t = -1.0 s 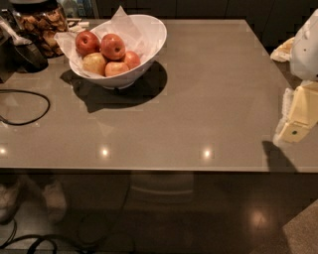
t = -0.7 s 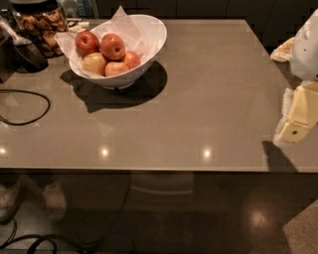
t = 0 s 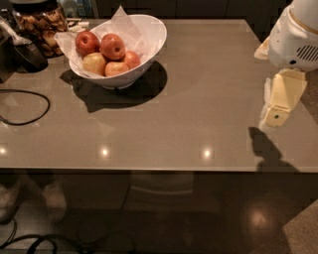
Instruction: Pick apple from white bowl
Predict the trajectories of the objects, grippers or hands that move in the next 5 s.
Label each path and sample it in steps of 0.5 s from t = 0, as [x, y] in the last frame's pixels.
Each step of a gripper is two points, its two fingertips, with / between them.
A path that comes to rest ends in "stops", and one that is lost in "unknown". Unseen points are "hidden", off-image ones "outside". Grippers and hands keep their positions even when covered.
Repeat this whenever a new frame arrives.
robot gripper: [265, 129]/[267, 101] [233, 107]/[236, 80] [201, 84]/[204, 58] [190, 76]/[193, 51] [158, 58]/[161, 34] [151, 57]/[154, 33] [141, 55]/[144, 33] [130, 54]/[134, 32] [120, 54]/[125, 31] [116, 54]/[121, 32] [112, 54]/[117, 32]

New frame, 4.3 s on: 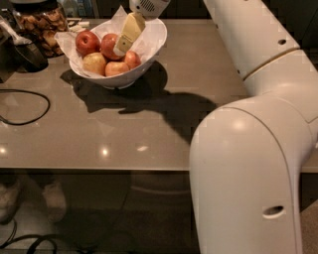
robot gripper: [118, 54]/[122, 32] [113, 54]/[118, 32] [109, 55]/[114, 33] [106, 56]/[111, 34] [106, 60]/[111, 37] [107, 63]/[111, 40] [106, 66]/[111, 43] [107, 65]/[110, 44] [108, 62]/[110, 46] stops

